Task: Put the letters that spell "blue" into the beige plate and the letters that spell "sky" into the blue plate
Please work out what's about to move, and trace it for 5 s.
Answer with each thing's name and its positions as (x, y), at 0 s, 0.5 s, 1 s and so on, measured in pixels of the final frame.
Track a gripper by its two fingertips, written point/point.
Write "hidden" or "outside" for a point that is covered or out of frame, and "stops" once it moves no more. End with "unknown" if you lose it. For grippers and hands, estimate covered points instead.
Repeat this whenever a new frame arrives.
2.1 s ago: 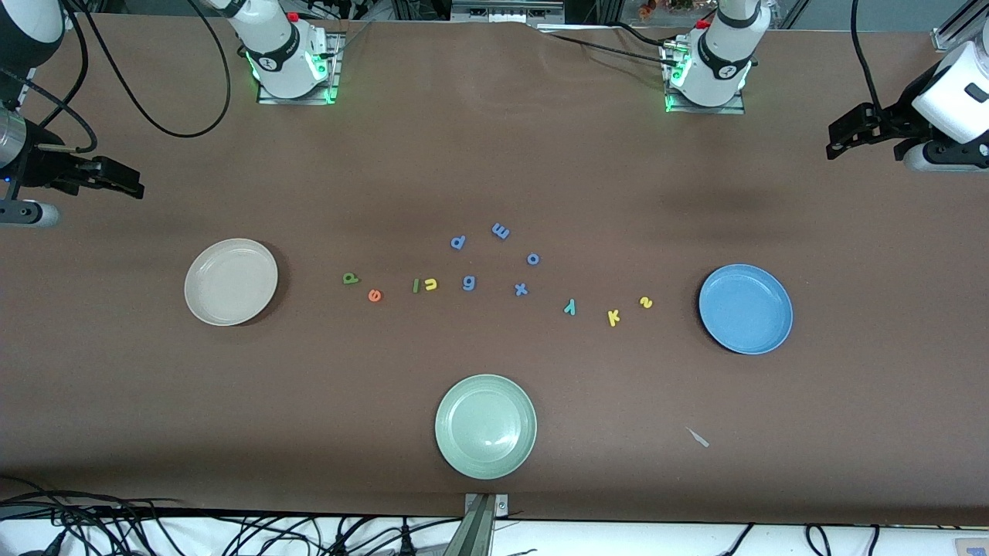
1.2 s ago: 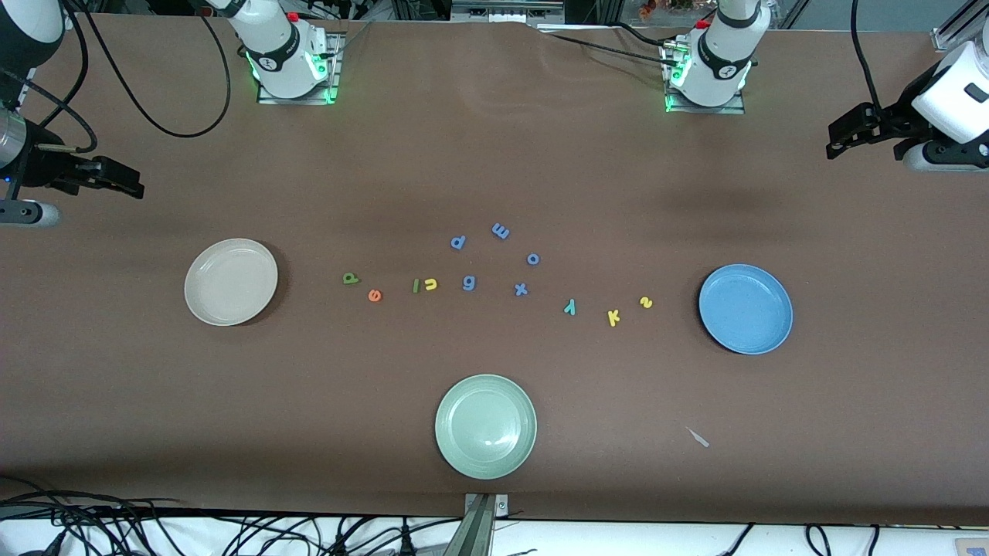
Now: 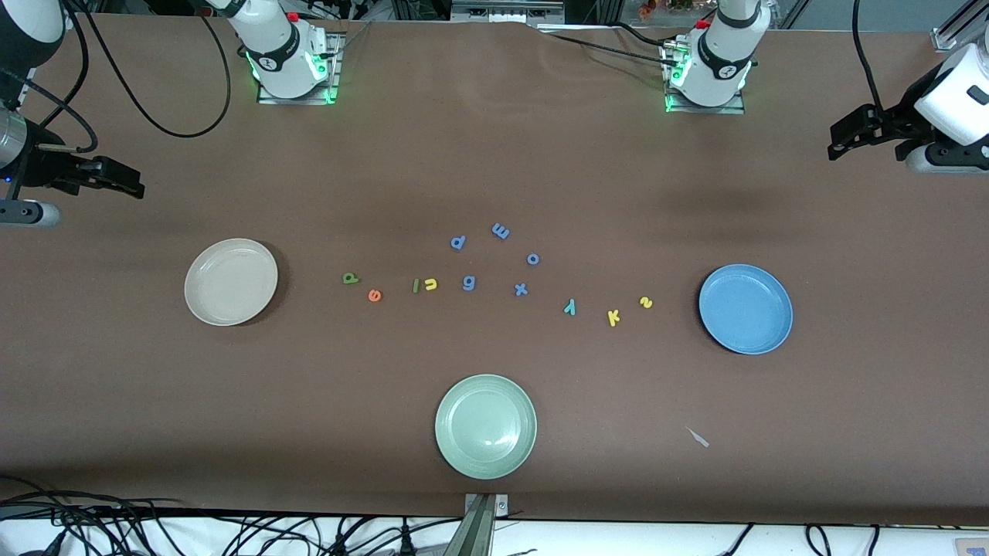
robot's left gripper: (832, 153)/(894, 154) (832, 154)/(893, 155) (833, 155)/(895, 155) (826, 155)/(886, 157) (816, 164)/(875, 166) (776, 213)/(829, 217) (691, 256)/(737, 265) (651, 275)/(691, 285) (631, 288)/(666, 298) (629, 294)/(660, 303) (639, 300)/(651, 304)
robot's right gripper: (82, 190)/(140, 193) (83, 190)/(142, 193) (84, 190)/(143, 193) (103, 193)/(162, 193) (177, 222)/(231, 219) (266, 259)/(313, 258) (307, 276)/(349, 275) (328, 280)/(367, 278) (331, 281)/(366, 278) (341, 281)/(358, 280) (342, 282)/(357, 281)

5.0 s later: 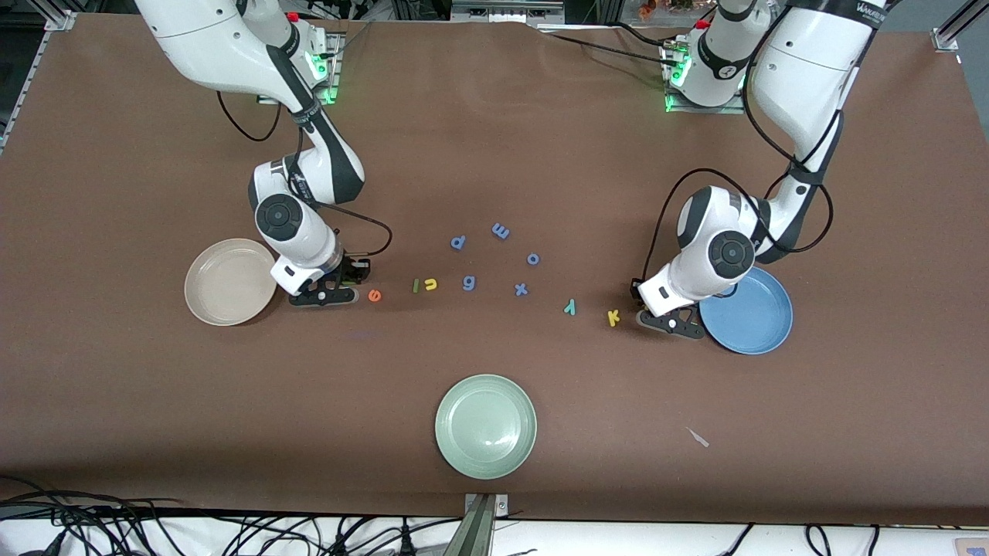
green letter b: (351, 278) hidden (244, 278) (244, 278) (244, 278) (244, 278) (244, 278) (244, 278) hidden hidden (244, 278)
orange letter e: (374, 295) (374, 295) (374, 295) hidden hidden hidden hidden hidden hidden hidden (261, 275)
yellow letter k: (613, 318) (613, 318) (613, 318) (613, 318) (613, 318) (613, 318) hidden hidden hidden hidden (739, 323)
robot's left gripper: (640, 301)/(652, 304) (688, 311)/(701, 315) (716, 299)/(736, 306) (676, 293)/(711, 307) (590, 300)/(623, 308) (594, 313)/(625, 320) (591, 316)/(610, 320) (598, 320)/(609, 322) (621, 317)/(633, 320) (727, 313)/(739, 317) (722, 311)/(748, 322)
robot's right gripper: (342, 282)/(357, 281) (276, 282)/(292, 279) (230, 277)/(250, 275) (257, 284)/(299, 284) (322, 294)/(362, 301) (352, 295)/(390, 304) (359, 295)/(388, 302) (370, 298)/(381, 301) (312, 293)/(325, 294) (245, 275)/(257, 273) (233, 275)/(258, 272)

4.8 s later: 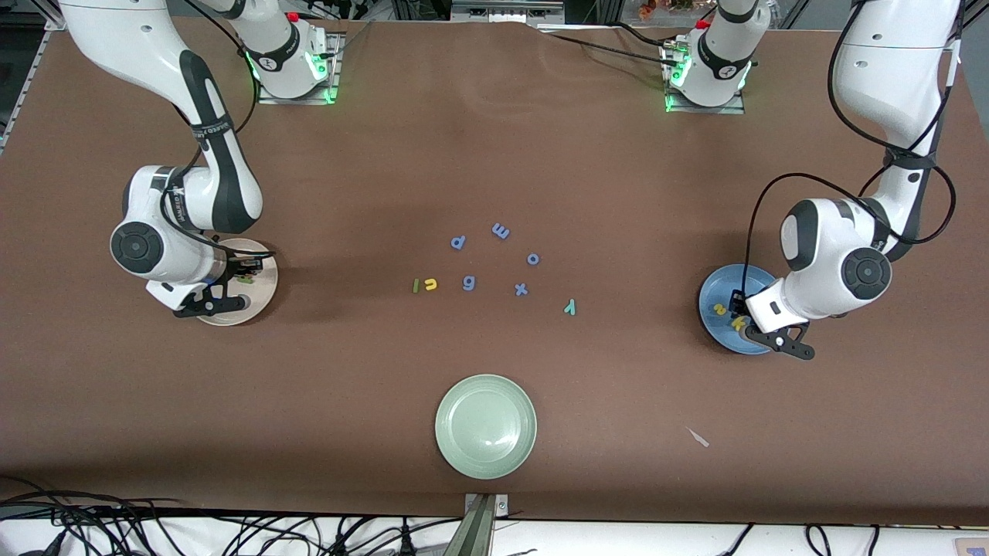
teal letter y: (570, 307) (570, 307) (570, 307) (570, 307) hidden hidden hidden hidden (753, 318) stops
robot's left gripper: (733, 313)/(750, 320) (659, 305)/(693, 317) (578, 299)/(613, 304) (559, 305)/(593, 310) (555, 303)/(584, 308) (561, 307)/(572, 309) (608, 322)/(619, 325) (738, 314)/(749, 319) (734, 299)/(757, 310) (766, 260)/(814, 285) (812, 166)/(871, 191)
robot's right gripper: (237, 273)/(253, 272) (244, 280)/(286, 277) (318, 281)/(360, 282) (362, 286)/(403, 288) (382, 284)/(422, 284) (390, 284)/(423, 284) (400, 286)/(415, 286) (404, 288)/(409, 288) (324, 283)/(328, 282) (249, 259)/(253, 258) (236, 262)/(259, 260)

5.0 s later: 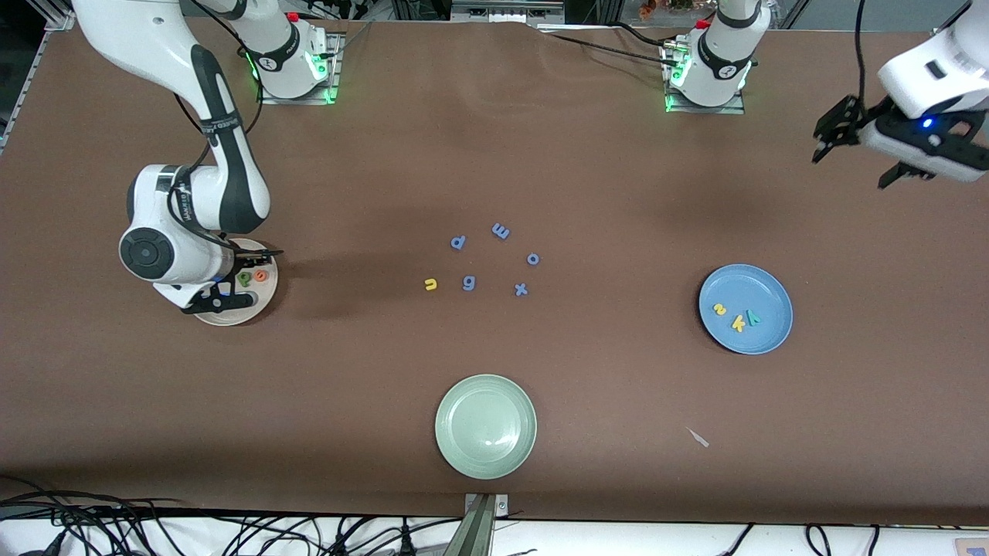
robot's left gripper: (816, 160)/(876, 184) (825, 137)/(889, 144) (829, 149)/(893, 156) (829, 158)/(894, 164) (830, 174)/(895, 181) (832, 182)/(897, 189) (830, 173)/(894, 180) (833, 162)/(896, 168) stops
robot's right gripper: (236, 263)/(262, 261) (302, 270)/(344, 268) (368, 281)/(409, 282) (398, 290)/(439, 289) (410, 288)/(447, 287) (421, 288)/(434, 288) (405, 289)/(416, 288) (297, 274)/(309, 273) (249, 256)/(260, 255) (227, 263)/(263, 260) (242, 263)/(288, 261)

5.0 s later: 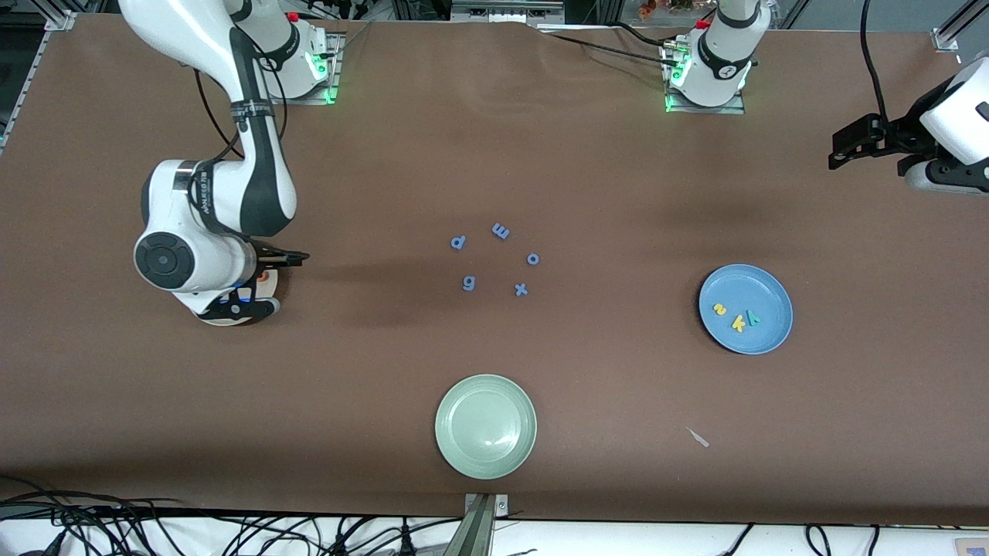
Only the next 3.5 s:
robot's right gripper: (244, 262)/(290, 260) (261, 260)/(307, 257) (232, 248)/(280, 240) (133, 213)/(187, 210) (92, 173)/(148, 173) (80, 183)/(136, 186) (78, 192)/(134, 195) (78, 192)/(134, 195)

